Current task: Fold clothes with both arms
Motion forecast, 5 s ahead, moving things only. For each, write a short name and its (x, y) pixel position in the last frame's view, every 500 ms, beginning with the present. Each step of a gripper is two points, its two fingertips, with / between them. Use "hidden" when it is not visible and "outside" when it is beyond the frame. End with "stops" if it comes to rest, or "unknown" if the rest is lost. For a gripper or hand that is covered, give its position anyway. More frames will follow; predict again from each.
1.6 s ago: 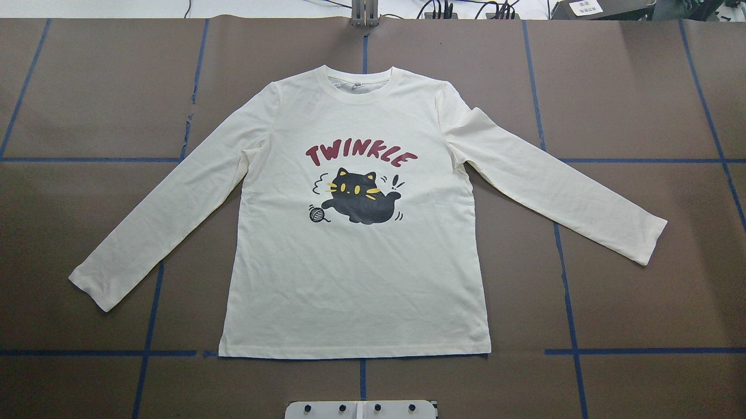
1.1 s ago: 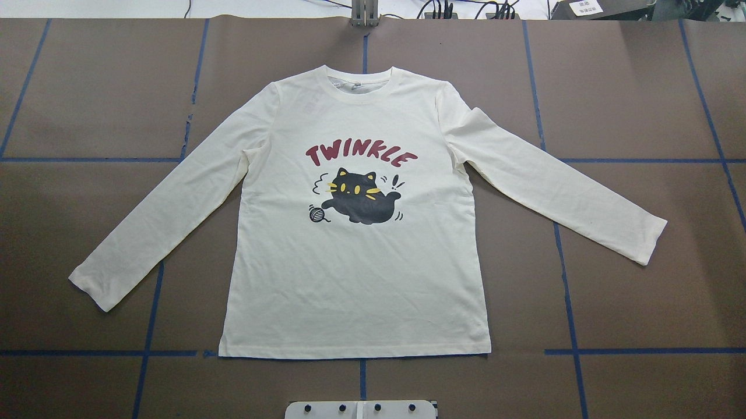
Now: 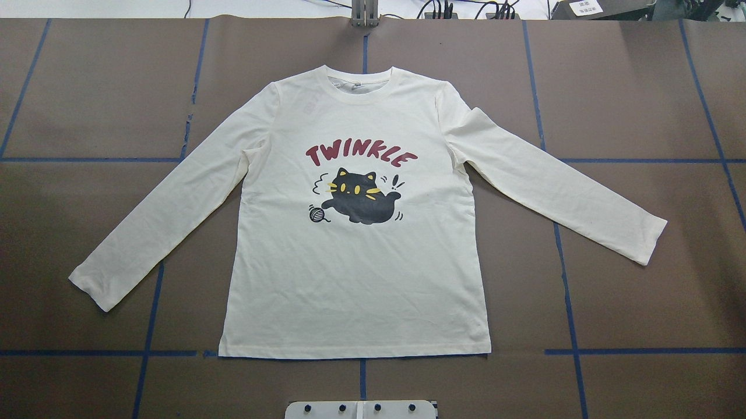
white long-sleeved cat shirt: (359, 215) (359, 215) (359, 215) (359, 215) (359, 215) (359, 215) (359, 215) (356, 215) (350, 213) (341, 214) (338, 216)
robot's right gripper: outside (727, 190)/outside (676, 218)/(700, 218) (653, 214)/(671, 214) (654, 218)/(670, 218) (657, 220)/(662, 220) (652, 217)/(652, 217) (609, 180)/(610, 180) (514, 107)/(515, 107) (388, 62)/(388, 62) (300, 103)/(300, 103)

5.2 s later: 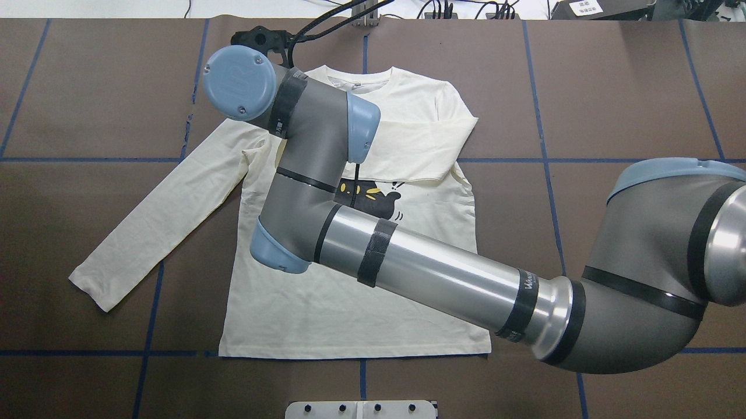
robot's left gripper: outside outside outside outside (43, 170)/(74, 192) (73, 234)/(106, 256) (84, 266)/(118, 289) (92, 283)/(122, 305) (95, 288)/(122, 308) (100, 291)/(116, 303) (99, 274)/(99, 275)
robot's right gripper: (285, 113)/(285, 113) (249, 110)/(274, 111) (259, 84)/(307, 90) (365, 70)/(412, 71) (499, 72)/(545, 65) (623, 111)/(668, 100) (661, 125)/(708, 113) stops

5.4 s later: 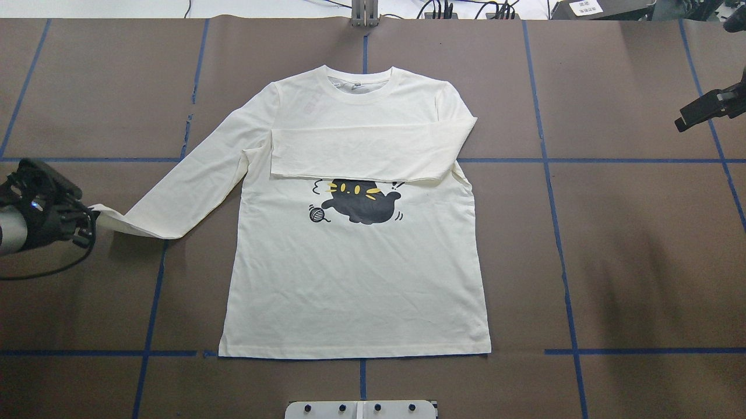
white long-sleeved cat shirt: (342, 214) (349, 213) (352, 213) (357, 214) stops
robot's left gripper: (93, 224)/(94, 225) (164, 127)/(165, 128) (260, 56)/(261, 56) (348, 63)/(348, 63) (399, 119)/(400, 119) (428, 126)/(432, 128) (411, 121)/(452, 135) (307, 72)/(347, 94) (176, 29)/(209, 62) (109, 8)/(140, 45) (105, 9)/(136, 46)
robot's right gripper: (680, 127)/(726, 115) (732, 127)/outside outside outside outside outside (736, 120)/outside (641, 100)/(686, 85) (505, 111)/(553, 103) (413, 122)/(457, 112) (380, 136)/(421, 126)

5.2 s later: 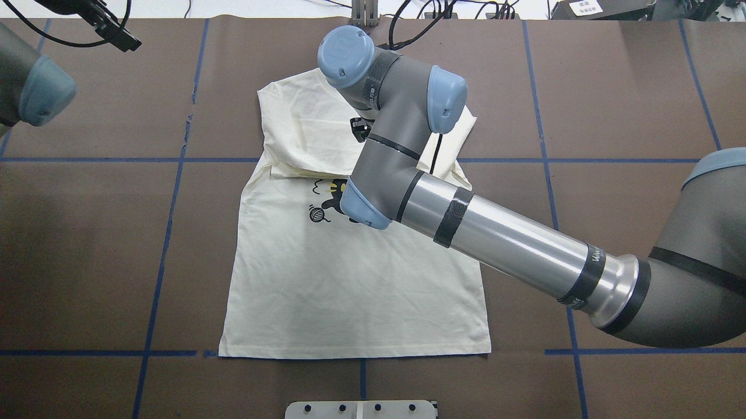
robot's left gripper: (105, 10)/(137, 47) (104, 13)/(136, 49) (104, 14)/(136, 50) (104, 14)/(136, 49) (104, 12)/(137, 47) (112, 30)/(150, 58) (138, 119)/(180, 130) (188, 220)/(227, 218) (223, 317)/(252, 310) (220, 342)/(246, 336) (217, 344)/(242, 338)
robot's right gripper: (381, 141)/(421, 129) (389, 157)/(426, 142) (401, 156)/(436, 138) (432, 150)/(466, 129) (485, 138)/(521, 112) (471, 130)/(513, 114) (471, 173)/(519, 174) (455, 247)/(502, 258) (461, 294)/(506, 306) (462, 299)/(506, 311) (462, 300)/(506, 312)

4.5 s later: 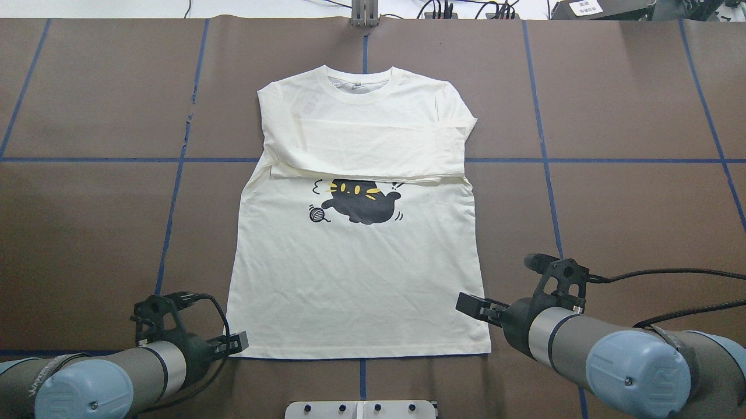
robot's left gripper: (220, 342)/(246, 336) (217, 344)/(242, 338) (214, 347)/(239, 341) (218, 352)/(238, 348) (225, 351)/(232, 350) (229, 351)/(230, 350) (235, 351)/(235, 351) stops
robot's right gripper: (462, 298)/(506, 311) (462, 300)/(506, 312) (463, 300)/(507, 312) (464, 300)/(508, 312) (465, 301)/(509, 313) (467, 312)/(508, 326) (480, 328)/(504, 339) (481, 335)/(504, 345) (478, 340)/(497, 349) stops

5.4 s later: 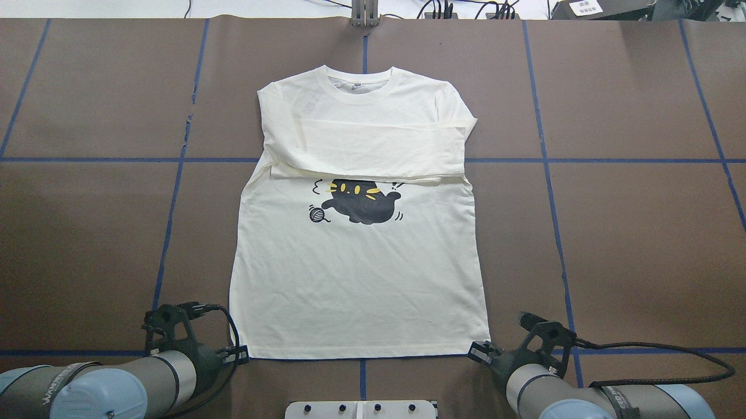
white long-sleeved cat shirt: (359, 218) (360, 245) (361, 272) (361, 268) (359, 239) (358, 210) stops
robot's left gripper: (237, 350)/(238, 350) (239, 351)/(239, 351) (210, 374)/(210, 374) (194, 335)/(194, 335) (204, 211)/(205, 211) (223, 154)/(224, 154) (232, 151)/(232, 151) (235, 150)/(242, 151) (208, 168)/(250, 173) (218, 238)/(255, 238) (235, 262)/(260, 262)
robot's right gripper: (483, 345)/(490, 348) (486, 340)/(487, 340) (529, 355)/(529, 355) (528, 312)/(529, 312) (510, 201)/(511, 201) (481, 149)/(481, 149) (477, 149)/(477, 149) (469, 153)/(480, 157) (457, 142)/(496, 150) stops

